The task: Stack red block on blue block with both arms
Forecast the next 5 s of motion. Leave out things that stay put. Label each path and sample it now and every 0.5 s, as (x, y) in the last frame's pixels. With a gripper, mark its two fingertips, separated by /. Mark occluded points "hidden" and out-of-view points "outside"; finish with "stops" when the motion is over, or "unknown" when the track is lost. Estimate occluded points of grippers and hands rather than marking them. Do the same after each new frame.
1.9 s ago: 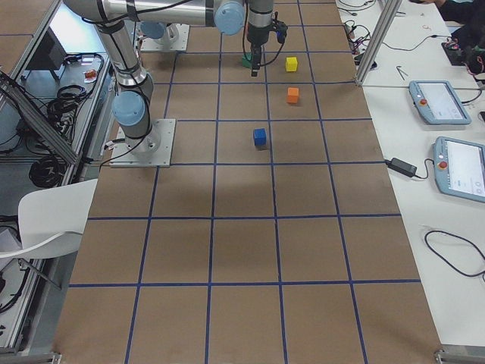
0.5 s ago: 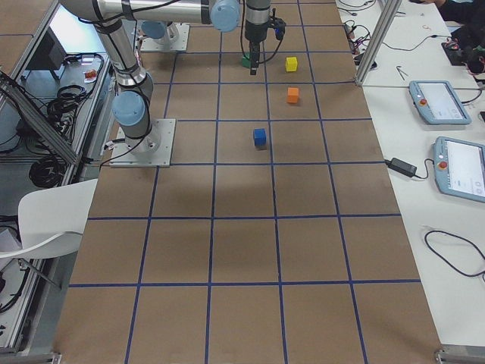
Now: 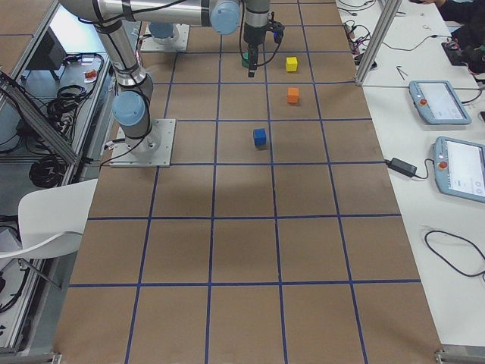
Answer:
red block: hidden hidden hidden hidden hidden hidden (262, 61) (265, 68) (270, 77) (271, 80) (271, 80)
robot's left gripper: outside (253, 10)/(254, 19) (252, 20)/(253, 29) (252, 26)/(252, 32) (255, 23)/(255, 28) (263, 30)/(264, 35) (265, 52)/(267, 58) (269, 69)/(272, 75) (273, 66)/(277, 76) (280, 33)/(284, 42) outside/(275, 2)
robot's right gripper: (250, 63)/(251, 77) (250, 64)/(250, 77) (250, 64)/(250, 77) (249, 65)/(249, 79) (247, 68)/(247, 81) (247, 68)/(248, 81) (248, 68)/(248, 82) (242, 66)/(242, 79) (231, 60)/(231, 73) (233, 59)/(233, 72) (244, 57)/(244, 72)

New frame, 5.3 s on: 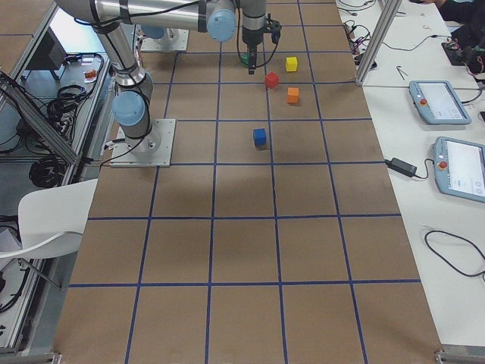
red block: (271, 80) (271, 80) (271, 80) (271, 80) (271, 80) (271, 80) (271, 80) (271, 79) (271, 76) (266, 77) (261, 89)
robot's right gripper: (251, 58)/(251, 74) (266, 68)/(260, 82) (271, 68)/(261, 81) (271, 69)/(260, 79) (274, 71)/(264, 81) (279, 72)/(269, 82) (278, 75)/(268, 85) (275, 76)/(268, 83) (273, 72)/(267, 77) (269, 71)/(265, 78) (260, 87)/(258, 95)

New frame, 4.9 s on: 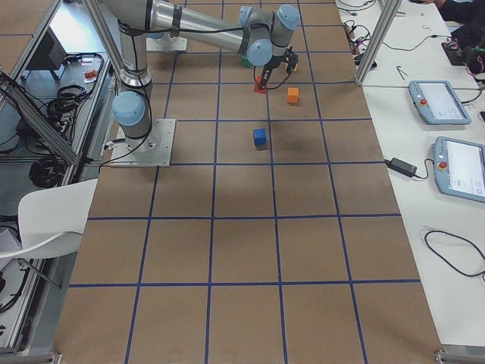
red block: (261, 85) (260, 102) (259, 119) (259, 124) (259, 127) (259, 129) stops
robot's right gripper: (263, 81)/(260, 89) (257, 104)/(257, 114) (259, 116)/(260, 126) (258, 120)/(260, 130) (260, 124)/(262, 133) (259, 124)/(261, 134) (259, 125)/(261, 135) (260, 125)/(262, 134) (262, 125)/(263, 134) (261, 121)/(264, 136) (261, 114)/(264, 130)

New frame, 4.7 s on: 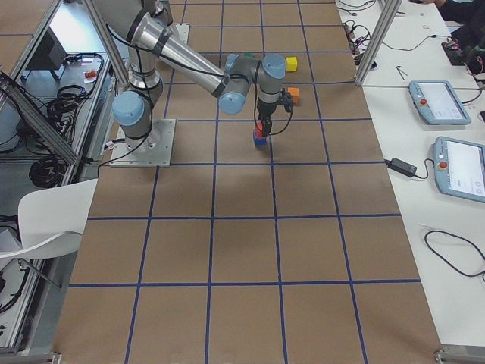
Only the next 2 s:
robot's right gripper: (261, 120)/(264, 135) (259, 102)/(261, 119) (249, 74)/(250, 90) (248, 61)/(249, 76) (248, 58)/(247, 73)

